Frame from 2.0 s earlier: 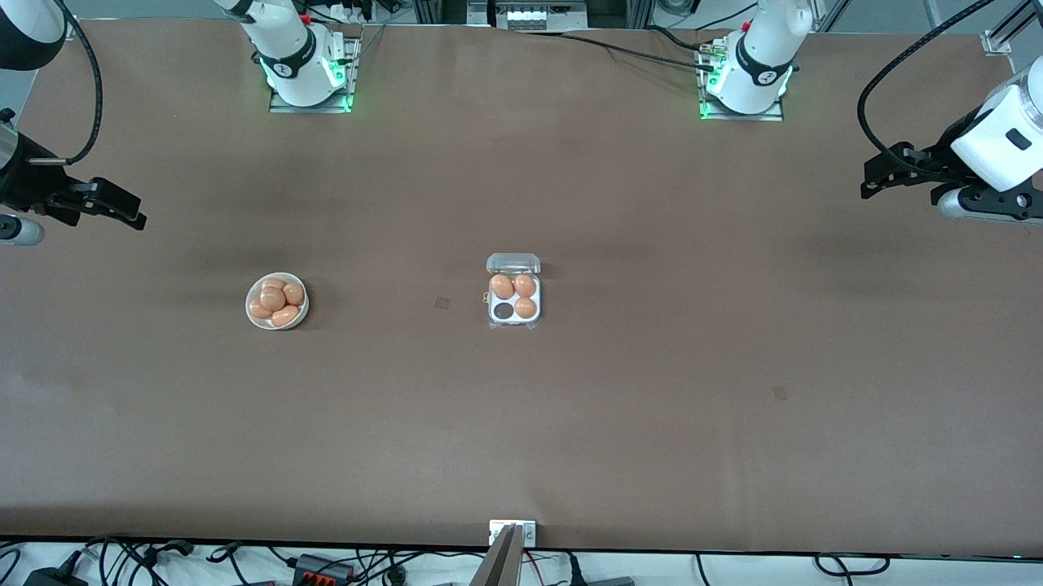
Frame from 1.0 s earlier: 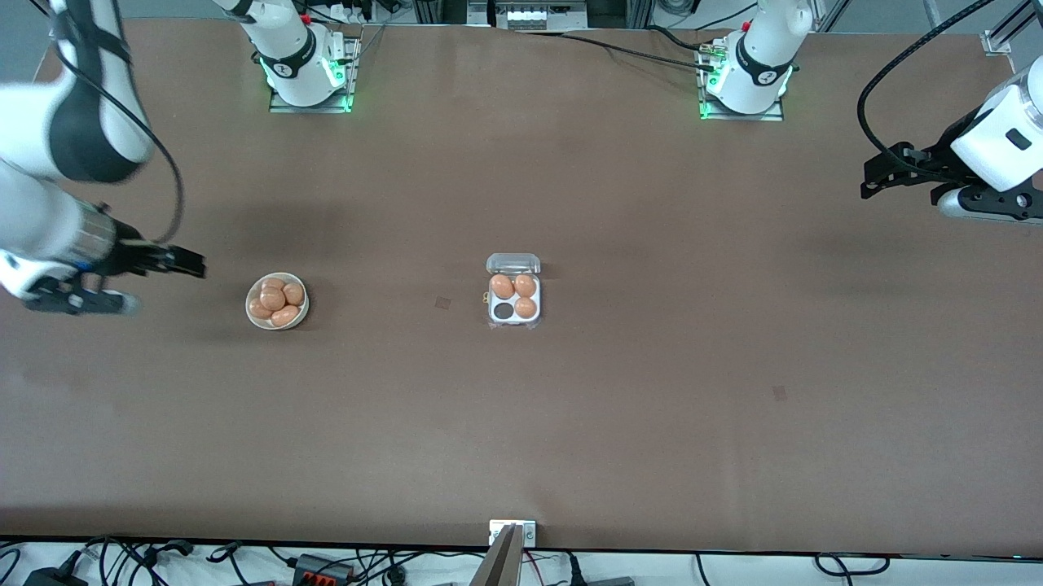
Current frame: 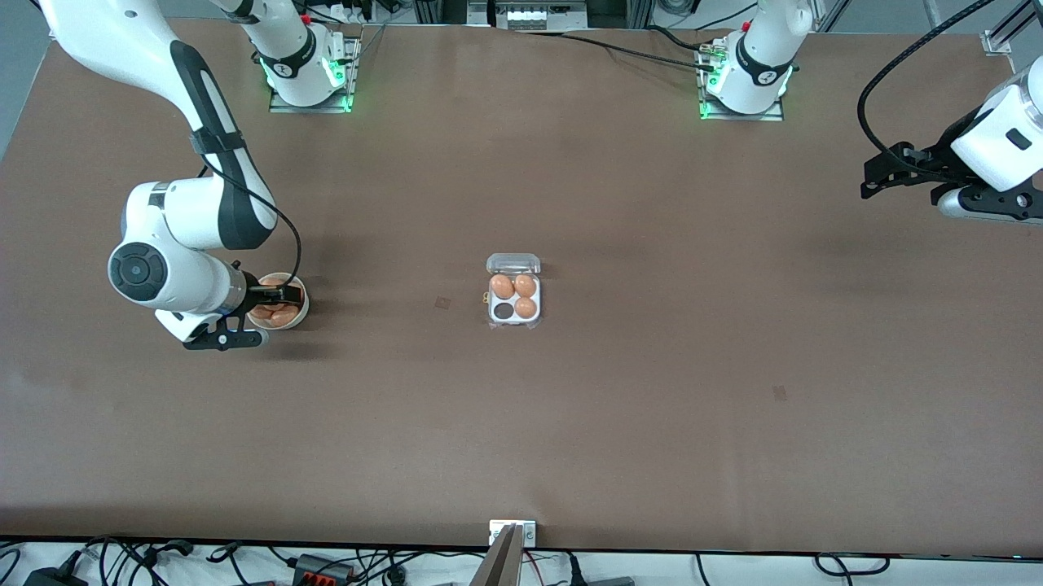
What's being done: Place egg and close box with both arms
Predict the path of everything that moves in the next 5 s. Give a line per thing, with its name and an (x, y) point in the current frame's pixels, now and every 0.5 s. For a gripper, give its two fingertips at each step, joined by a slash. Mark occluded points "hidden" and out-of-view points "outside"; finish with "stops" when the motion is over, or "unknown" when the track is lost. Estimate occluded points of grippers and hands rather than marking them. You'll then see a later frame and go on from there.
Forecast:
brown egg: (272, 300) (272, 300) (272, 300) (280, 314) (289, 333) (363, 334) (445, 316) (489, 307) (501, 304) stops
robot's right gripper: (246, 301)/(292, 300) (248, 299)/(292, 299) (249, 297)/(291, 297) (261, 298)/(284, 298) (263, 329)/(287, 328) (346, 335)/(371, 331) (439, 313)/(462, 309) (480, 302)/(503, 300) (492, 293)/(514, 291) stops

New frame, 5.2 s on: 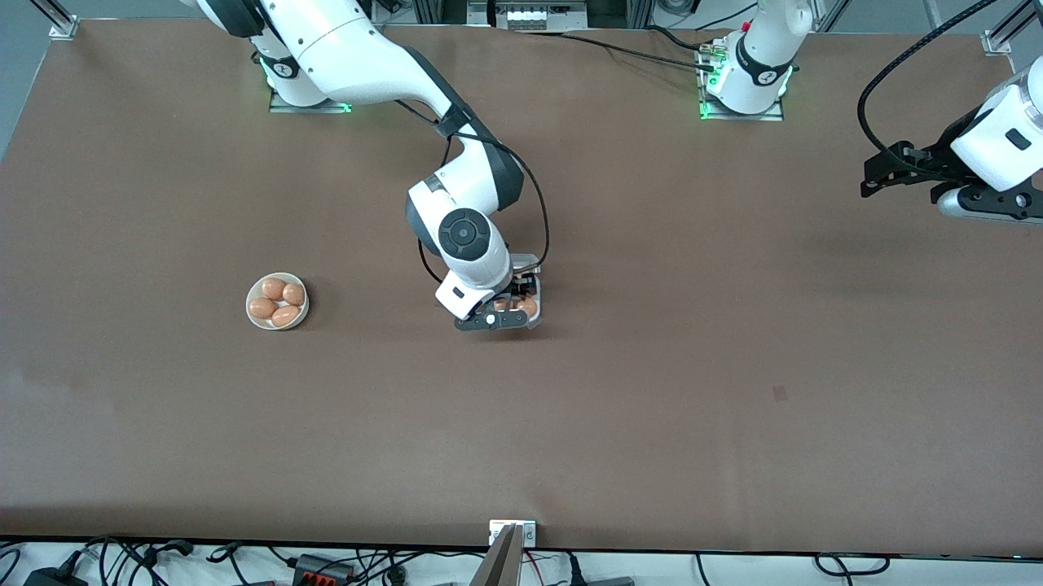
robot's left gripper: (864, 191)/(929, 198) (864, 191)/(929, 198) (864, 191)/(929, 197) (858, 167)/(920, 174) (854, 198)/(915, 204) (842, 198)/(899, 206) (811, 177)/(823, 180) (699, 193)/(700, 193) (593, 184)/(594, 184) (542, 212)/(544, 212) (516, 235)/(517, 235)
robot's right gripper: (483, 299)/(520, 296) (458, 319)/(505, 317) (352, 325)/(405, 332) (248, 327)/(305, 334) (76, 304)/(137, 312) (46, 276)/(108, 281) (60, 249)/(120, 253) (50, 240)/(113, 245) (65, 248)/(128, 252) (70, 251)/(133, 253) (71, 244)/(134, 246)

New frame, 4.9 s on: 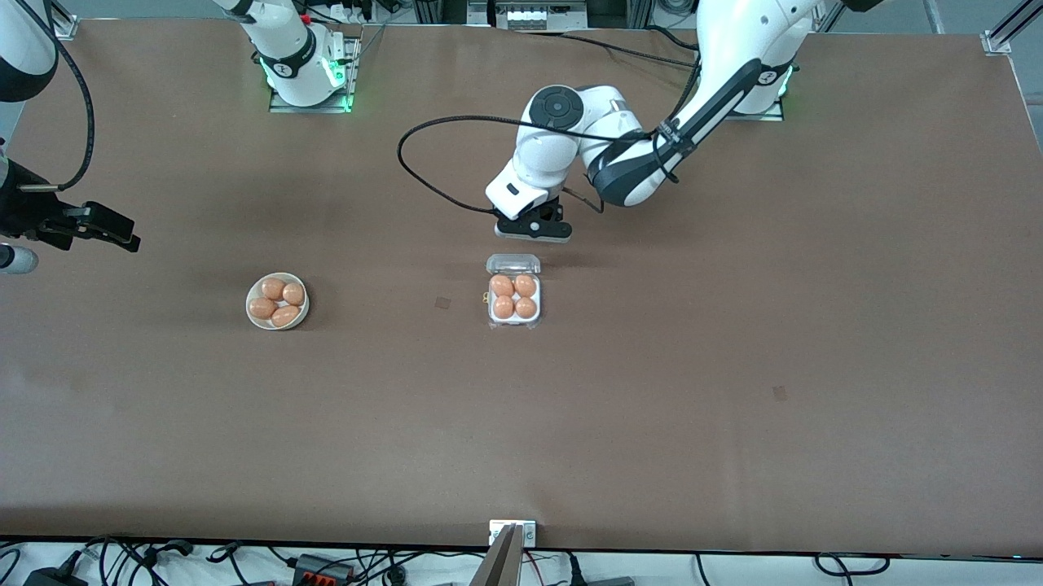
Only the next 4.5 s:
clear plastic egg box lid: (513, 264) (513, 278) (513, 291) stops
robot's left gripper: (520, 231)/(521, 231) (519, 279)/(520, 279) (548, 283)/(549, 283) (610, 259)/(612, 259) (694, 260)/(699, 262) (752, 258)/(798, 275) (785, 230)/(845, 242) (828, 216)/(890, 223) (835, 208)/(897, 208) (837, 189)/(899, 189)

